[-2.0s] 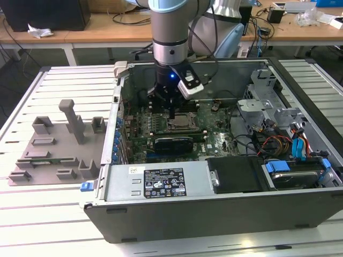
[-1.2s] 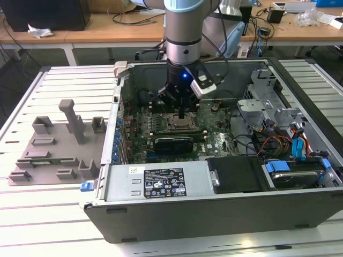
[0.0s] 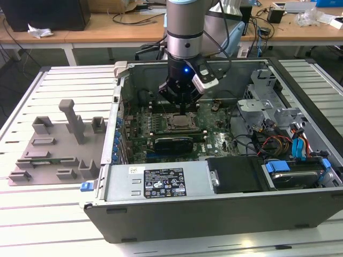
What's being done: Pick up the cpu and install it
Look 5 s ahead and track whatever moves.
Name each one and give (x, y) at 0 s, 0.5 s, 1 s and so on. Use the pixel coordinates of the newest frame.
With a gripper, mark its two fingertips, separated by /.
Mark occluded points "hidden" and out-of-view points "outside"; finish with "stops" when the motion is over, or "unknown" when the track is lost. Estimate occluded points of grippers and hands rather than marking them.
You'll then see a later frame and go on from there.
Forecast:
gripper: (183, 114)/(183, 114) (183, 114)/(183, 114) (183, 114)/(183, 114) (183, 113)/(183, 113) (183, 111)/(183, 111) (182, 111)/(182, 111) (177, 111)/(176, 111) (170, 111)/(170, 111) (164, 111)/(164, 111) (157, 111)/(157, 112) (154, 108)/(154, 108)

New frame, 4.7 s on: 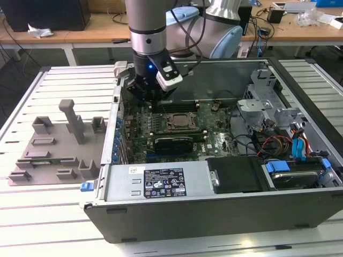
thin metal CPU socket lever: (163, 108) (163, 108) (163, 108) (163, 108) (163, 108) (165, 107) (170, 107) (177, 108) stops
gripper: (156, 110)/(155, 110) (154, 106)/(153, 106) (153, 101)/(153, 101) (155, 101)/(154, 101) (158, 101)/(157, 101) (162, 101)/(162, 101) (167, 100)/(167, 100) (170, 100)/(169, 100) (170, 100)/(170, 100) (170, 102)/(170, 102) (170, 103)/(170, 103)

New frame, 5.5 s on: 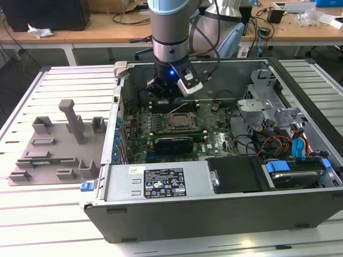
gripper: (172, 105)/(172, 105) (175, 106)/(175, 106) (178, 107)/(178, 107) (180, 108)/(180, 108) stops

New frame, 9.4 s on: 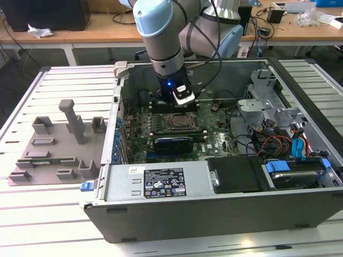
gripper: (184, 112)/(184, 112) (184, 111)/(184, 111) (184, 109)/(184, 109) (183, 109)/(183, 109) (181, 113)/(181, 113) (180, 115)/(180, 115) stops

